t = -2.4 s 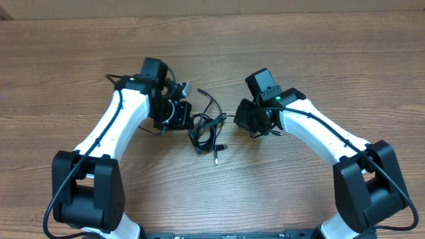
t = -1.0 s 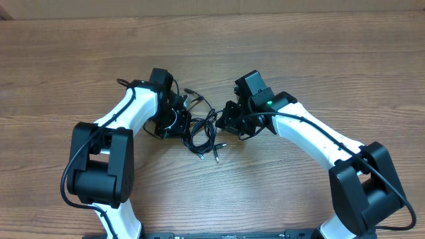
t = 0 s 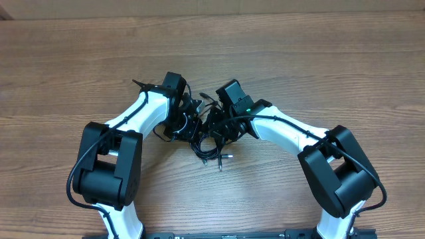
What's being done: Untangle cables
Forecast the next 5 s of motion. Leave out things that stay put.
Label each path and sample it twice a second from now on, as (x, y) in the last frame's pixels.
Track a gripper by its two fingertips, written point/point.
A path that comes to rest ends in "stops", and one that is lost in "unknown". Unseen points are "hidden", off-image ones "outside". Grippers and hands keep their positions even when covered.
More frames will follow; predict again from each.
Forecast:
robot's right gripper: (203, 130)/(208, 133) (203, 127)/(208, 130) (203, 129)/(206, 131) (203, 133)/(203, 133) (205, 119)/(205, 119) (206, 131)/(210, 133) (201, 129)/(206, 131) (199, 129)/(205, 132) (193, 126)/(203, 132) (194, 128)/(198, 130) (198, 129)/(198, 129)

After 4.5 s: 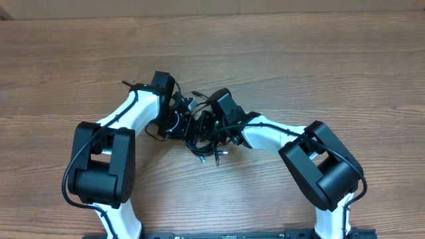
black USB cable: (203, 133) (205, 132) (203, 130) (199, 128) (202, 131) (208, 131) (214, 131) (218, 133) (219, 135) (223, 136) (224, 134)
black USB cable: (202, 135) (205, 134) (201, 133) (200, 131) (207, 133) (215, 134) (221, 135) (224, 137) (226, 139) (229, 142) (230, 140)
robot's left gripper: (193, 139)/(193, 139) (197, 142)/(197, 142) (191, 140)/(192, 140) (183, 141)/(183, 141) (183, 142)/(184, 142) (196, 131)/(196, 131) (204, 134)/(205, 135) (187, 135)/(201, 137) (201, 137)/(201, 137) (206, 134)/(206, 134) (213, 128)/(213, 128)
robot's right gripper: (194, 128)/(198, 130) (198, 129)/(198, 129) (195, 122)/(196, 122) (204, 108)/(204, 108) (206, 104)/(206, 104) (209, 115)/(210, 118) (210, 132)/(212, 133) (216, 130)/(218, 131) (217, 123)/(220, 125) (224, 128)/(226, 130) (226, 129)/(229, 134)

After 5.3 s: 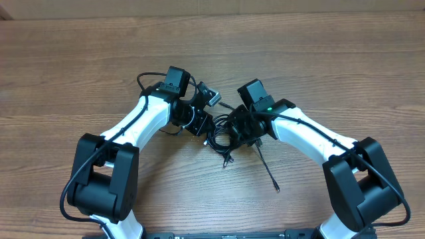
black USB cable: (224, 133) (225, 131) (226, 130) (226, 130) (226, 123) (226, 118) (224, 117) (224, 117) (218, 117) stops
black USB cable: (230, 140) (231, 138) (232, 136) (232, 135) (231, 127) (232, 122) (229, 120) (229, 120) (224, 120) (222, 121) (220, 123)
robot's left gripper: (214, 128)/(214, 128) (216, 128)/(216, 128) (216, 128)/(216, 128) (214, 127)/(214, 127) (205, 125)/(205, 126) (203, 125)/(203, 125) stops
robot's right gripper: (225, 128)/(231, 135) (228, 123)/(232, 128) (225, 120)/(228, 125) (226, 123)/(226, 123) (231, 113)/(231, 113) (251, 117)/(251, 117) (288, 126)/(288, 126) (252, 120)/(264, 128) (220, 120)/(229, 123) (208, 120)/(216, 122) (207, 118)/(215, 120)

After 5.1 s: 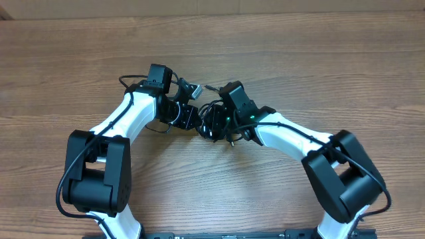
black USB cable: (216, 119) (217, 120) (222, 121) (224, 122) (219, 119) (218, 123) (218, 129) stops
black USB cable: (219, 123) (221, 123) (228, 122) (231, 124) (228, 121) (225, 125) (223, 131) (222, 135) stops
robot's left gripper: (201, 123)/(201, 123) (199, 123)/(200, 124) (199, 124)/(200, 124) (206, 123)/(206, 123) (196, 103)/(196, 103) (200, 116)/(200, 116) (206, 120)/(206, 120) (202, 121)/(202, 121) stops
robot's right gripper: (208, 119)/(215, 121) (217, 118)/(217, 118) (267, 119)/(267, 119) (292, 141)/(292, 141) (292, 150)/(292, 150) (282, 147)/(282, 148) (260, 124)/(273, 130) (236, 105)/(240, 109) (219, 116)/(221, 119) (218, 117)/(222, 121) (215, 119)/(219, 123)

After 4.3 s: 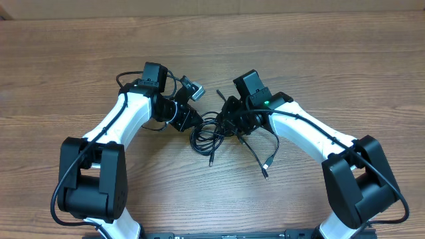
black USB cable: (222, 135) (222, 134) (221, 134) (220, 133) (219, 132) (220, 130) (221, 130) (221, 131) (223, 135) (224, 137) (223, 144)
robot's left gripper: (202, 121)/(202, 122) (201, 121)/(202, 122) (201, 121)/(201, 121) (198, 121)/(198, 122) (196, 122)/(196, 122) (195, 121)/(198, 123) (191, 124)/(201, 129) (198, 131)/(206, 134) (205, 132)/(205, 132) (207, 136)/(207, 136) (208, 136)/(208, 137)
robot's right gripper: (220, 119)/(224, 122) (215, 120)/(219, 123) (214, 116)/(218, 119) (214, 120)/(216, 123) (216, 118)/(216, 118) (221, 100)/(221, 100) (224, 104)/(224, 104) (219, 108)/(223, 112) (217, 114)/(222, 117) (221, 113)/(225, 117) (224, 123)/(229, 127)

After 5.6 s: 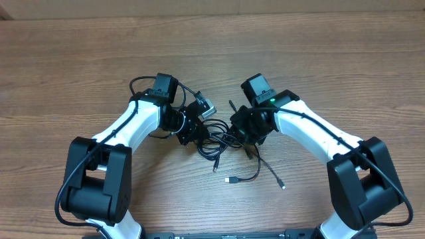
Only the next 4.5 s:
black USB cable: (222, 144) (220, 143) (222, 141) (223, 140) (224, 140) (224, 139) (224, 139) (224, 139) (223, 138) (225, 133)
robot's right gripper: (231, 132)/(238, 138) (221, 133)/(225, 136) (223, 132)/(223, 132) (238, 119)/(238, 119) (255, 114)/(255, 114) (249, 113)/(258, 119) (230, 113)/(237, 122) (227, 113)/(229, 117) (224, 117)/(225, 118) (236, 101)/(236, 101)

